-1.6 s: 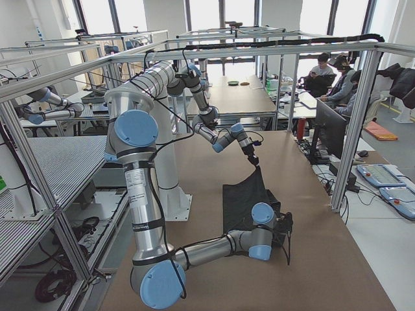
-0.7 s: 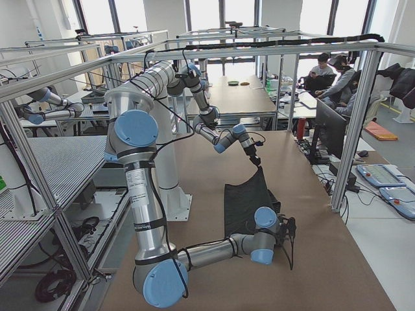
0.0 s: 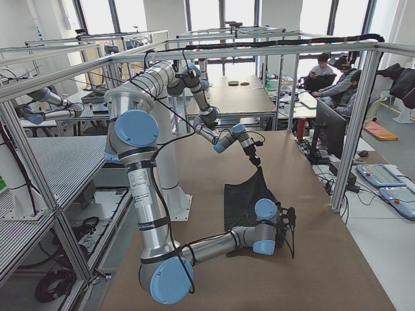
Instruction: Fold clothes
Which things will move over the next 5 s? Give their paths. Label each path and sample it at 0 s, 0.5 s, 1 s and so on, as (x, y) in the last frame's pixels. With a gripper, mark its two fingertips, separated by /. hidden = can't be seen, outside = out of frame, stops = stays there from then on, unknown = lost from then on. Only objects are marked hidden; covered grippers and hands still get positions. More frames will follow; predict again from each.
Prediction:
black T-shirt: (253, 216) (253, 217) (254, 218) (254, 220) (254, 220) (254, 220) (254, 220) (253, 219) (249, 218) (245, 217) (241, 216)
right gripper: (281, 238)/(285, 236) (273, 242)/(277, 239) (265, 245)/(269, 242) (256, 248)/(261, 245) (247, 251)/(252, 248) (238, 253)/(242, 251) (231, 255)/(234, 253) (228, 252)/(230, 251) (220, 246)/(221, 245) (211, 240)/(213, 239) (204, 234)/(206, 233)

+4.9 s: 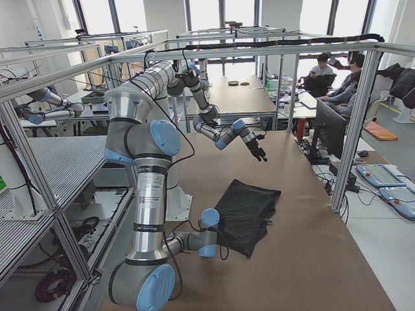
black T-shirt: (242, 216) (237, 216) (232, 216) (228, 216) (228, 216) (228, 216) (228, 216) (228, 216) (228, 216) (230, 216) (235, 216)
left gripper: (260, 161)/(267, 161) (259, 161)/(266, 161) (258, 161)/(265, 161) (252, 164)/(258, 164) (239, 171)/(244, 171) (236, 177)/(240, 177) (234, 181)/(238, 181) (234, 180)/(237, 180) (234, 180)/(236, 180) (238, 181)/(240, 180) (249, 182)/(251, 181)
right gripper: (205, 235)/(207, 234) (201, 230)/(205, 229) (198, 225)/(202, 224) (206, 226)/(212, 224) (230, 235)/(235, 232) (235, 237)/(240, 234) (238, 238)/(243, 235) stops

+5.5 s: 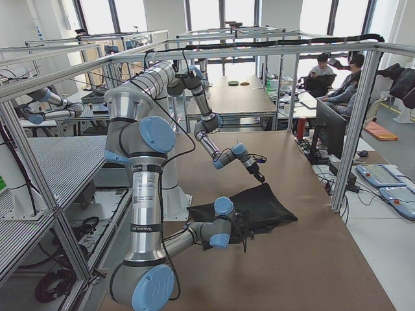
black T-shirt: (241, 216) (249, 215) (253, 215) stops
left gripper: (263, 183)/(265, 183) (276, 187)/(278, 186) (283, 187)/(286, 187) (284, 185)/(288, 186) (285, 182)/(291, 185) (279, 177)/(284, 179) (272, 171)/(278, 173) stops
right gripper: (238, 238)/(243, 235) (238, 239)/(243, 235) (241, 237)/(245, 233) (245, 232)/(250, 229) (250, 228)/(255, 224) (262, 226)/(267, 224) (275, 225)/(280, 224) (280, 227)/(285, 226) (286, 229)/(290, 228) (292, 231)/(296, 230) (296, 233)/(299, 231)

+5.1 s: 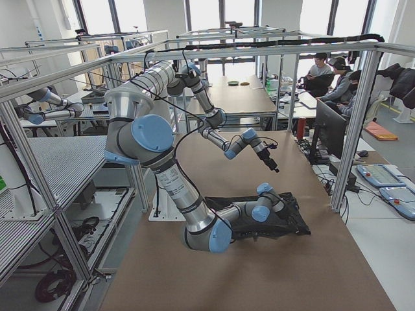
right gripper: (296, 233)/(300, 232) (301, 237)/(303, 236) (303, 234)/(305, 233) (305, 231)/(307, 230) (301, 230)/(304, 229) (294, 231)/(299, 229) (291, 235)/(295, 233) (290, 242)/(293, 240) (285, 239)/(288, 238) (279, 235)/(283, 234) (274, 233)/(279, 231)

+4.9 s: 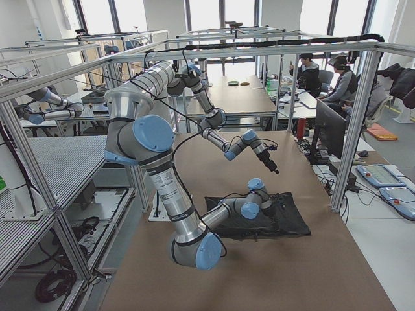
right gripper: (274, 232)/(279, 230) (274, 238)/(278, 237) (273, 244)/(276, 243) (267, 241)/(270, 240) (258, 232)/(262, 230) (252, 232)/(257, 230) (248, 236)/(253, 234) (250, 237)/(254, 235) (253, 237)/(256, 235) (254, 236)/(256, 235) (246, 230)/(249, 228)

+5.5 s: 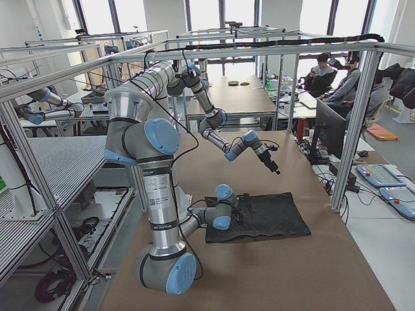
right gripper: (238, 225)/(243, 222) (237, 228)/(241, 226) (236, 232)/(240, 229) (233, 235)/(238, 232) (223, 231)/(228, 228) (216, 233)/(221, 230) (211, 237)/(216, 234) (210, 239)/(214, 237) (211, 237)/(214, 235) (212, 233)/(214, 231) (213, 230)/(215, 229)

